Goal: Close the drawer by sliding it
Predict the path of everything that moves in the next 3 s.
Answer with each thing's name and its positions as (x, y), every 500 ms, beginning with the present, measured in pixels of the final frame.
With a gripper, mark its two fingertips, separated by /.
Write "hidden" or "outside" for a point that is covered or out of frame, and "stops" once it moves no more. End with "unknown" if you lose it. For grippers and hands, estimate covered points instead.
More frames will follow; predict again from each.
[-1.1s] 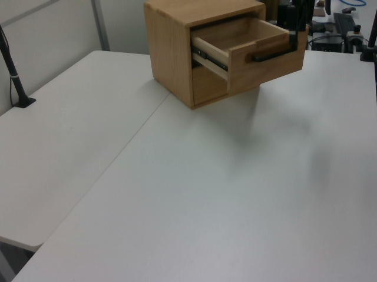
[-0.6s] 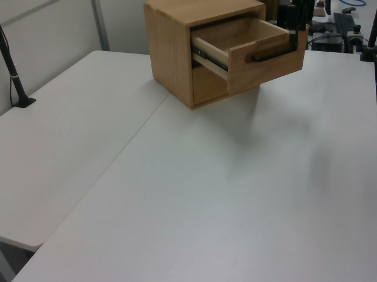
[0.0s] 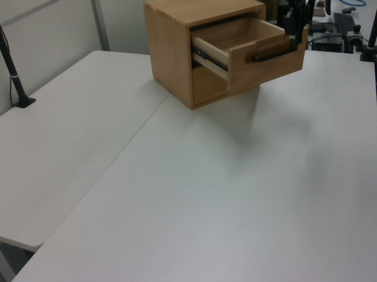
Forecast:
wooden drawer with black handle: (249, 51) (249, 51) (244, 48) (229, 40) (215, 32) (210, 29) (210, 29)
black robot gripper: (293, 51)/(296, 50) (283, 56)/(286, 55) (269, 58)/(273, 57) (253, 49)/(256, 49) (239, 40)/(242, 40) (232, 40)/(235, 39) (232, 40)/(242, 35)

